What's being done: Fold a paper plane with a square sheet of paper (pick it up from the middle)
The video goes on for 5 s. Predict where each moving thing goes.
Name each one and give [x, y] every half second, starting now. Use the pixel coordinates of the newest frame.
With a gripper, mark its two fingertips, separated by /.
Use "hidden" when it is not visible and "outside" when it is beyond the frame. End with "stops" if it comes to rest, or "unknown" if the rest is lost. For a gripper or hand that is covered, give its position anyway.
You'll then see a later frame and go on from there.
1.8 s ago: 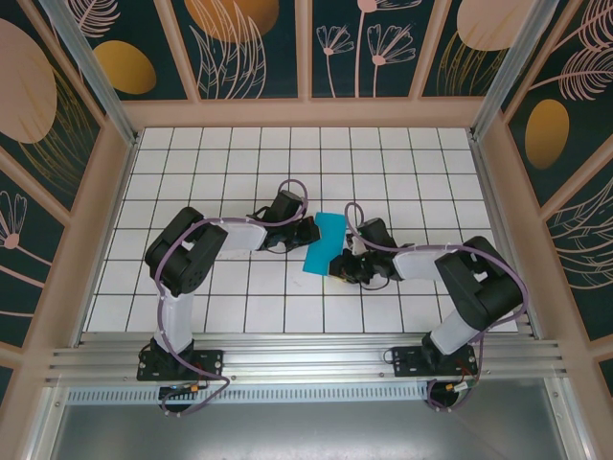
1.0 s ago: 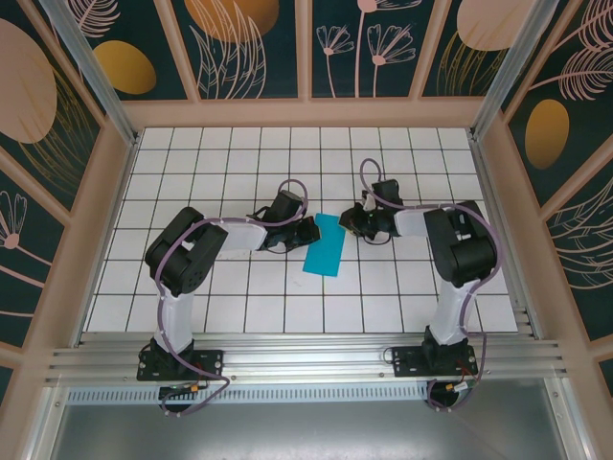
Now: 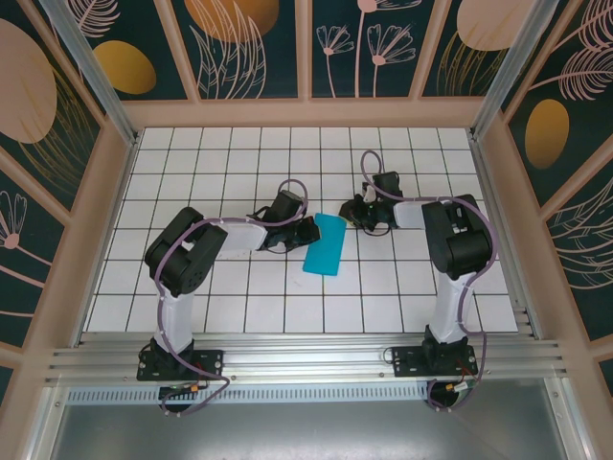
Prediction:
blue folded paper sheet: [325, 244] [324, 243] [324, 243] [324, 242] [325, 242] [325, 242] [325, 242] [315, 249] stops
robot's left gripper: [316, 236]/[317, 236] [300, 233]/[313, 228] [299, 243]/[312, 237] [307, 242]/[317, 237] [317, 231]/[325, 227] [318, 230]/[324, 226] [319, 228]/[322, 226] [310, 232]/[311, 232] stops
robot's right gripper: [340, 214]/[342, 216] [345, 207]/[353, 212] [339, 236]/[348, 241] [340, 239]/[348, 244] [341, 239]/[349, 244] [343, 233]/[353, 238] [341, 235]/[351, 240] [335, 238]/[346, 239] [303, 273]/[316, 264] [300, 276]/[312, 264] [306, 268]/[311, 263]

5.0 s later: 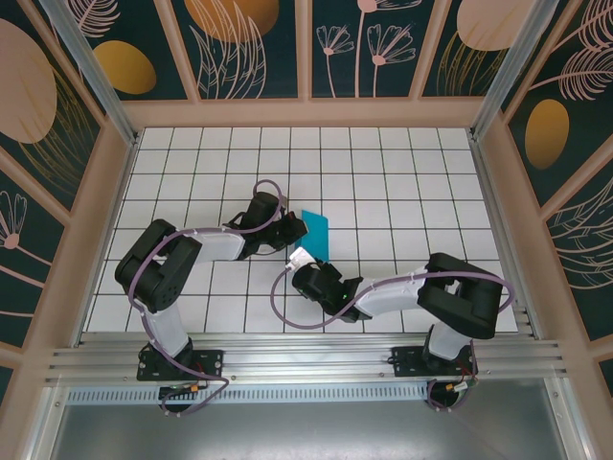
robot's left gripper: [306, 230]/[306, 230] [306, 231]/[306, 231] [296, 233]/[304, 228] [268, 233]/[280, 226] [285, 249]/[288, 247] [291, 256]/[294, 254] [296, 256]/[298, 255] [298, 260]/[300, 259] [301, 266]/[302, 265] stops
robot's right gripper: [306, 268]/[311, 263] [306, 266]/[312, 260] [309, 261]/[309, 261] [306, 258]/[306, 258] [310, 265]/[311, 265] [311, 265]/[312, 265] [312, 265]/[313, 265] [315, 263]/[315, 263] [315, 262]/[315, 262] [320, 261]/[321, 262] [322, 261]/[323, 262]

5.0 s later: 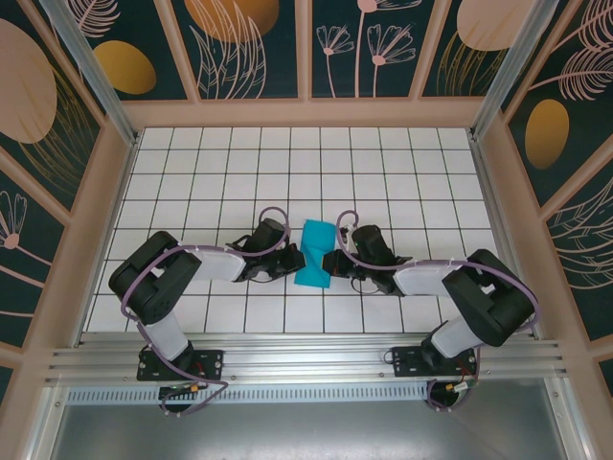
robot's right gripper: [322, 262]/[323, 262] [325, 263]/[326, 263] [325, 265]/[326, 265] [324, 263]/[325, 264] [321, 264]/[325, 264] [321, 264]/[327, 264] [316, 266]/[325, 266] [316, 268]/[326, 266] [317, 276]/[327, 271] [321, 274]/[328, 270] [323, 268]/[328, 265]

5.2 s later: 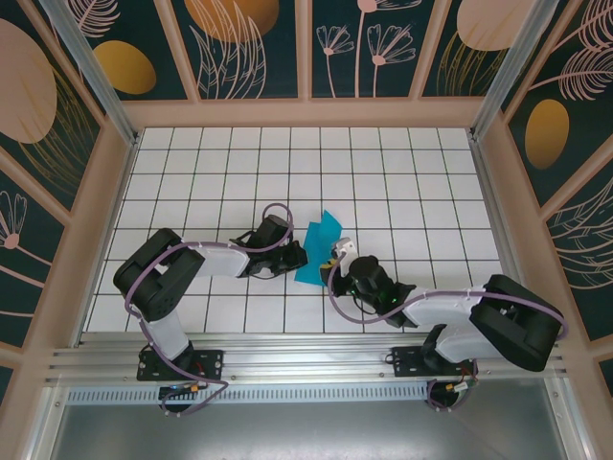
robot's left gripper: [304, 261]/[306, 261] [305, 261]/[307, 260] [305, 261]/[307, 260] [304, 261]/[307, 260] [304, 260]/[307, 259] [304, 260]/[306, 260] [304, 260]/[306, 259] [304, 260]/[306, 259] [304, 260]/[306, 259] [303, 259]/[306, 258] [298, 247]/[313, 238]

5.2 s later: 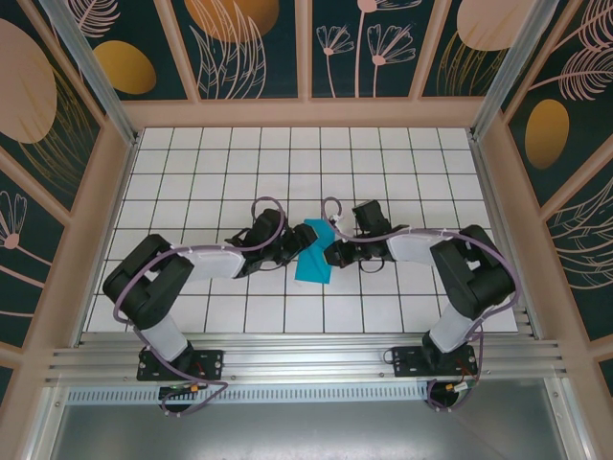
robot's left gripper: [300, 249]/[314, 237] [308, 244]/[320, 232] [310, 241]/[319, 232] [308, 240]/[318, 231] [301, 234]/[313, 224] [302, 244]/[316, 231] [305, 246]/[317, 233] [312, 241]/[319, 233] [312, 240]/[319, 234] [313, 241]/[319, 235] [308, 242]/[317, 234]

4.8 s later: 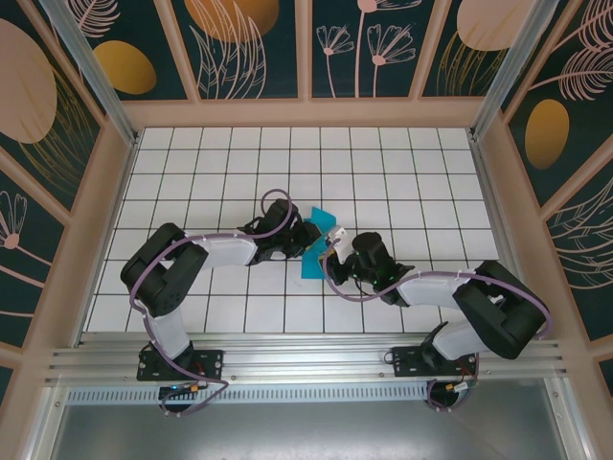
robot's left gripper: [313, 241]/[319, 236] [287, 231]/[299, 220] [279, 245]/[286, 239] [296, 260]/[301, 257] [304, 263]/[307, 262] [306, 266]/[308, 265] [307, 265]/[309, 264] [307, 265]/[309, 264] [307, 265]/[309, 264] [307, 265]/[311, 263] [309, 252]/[314, 249]

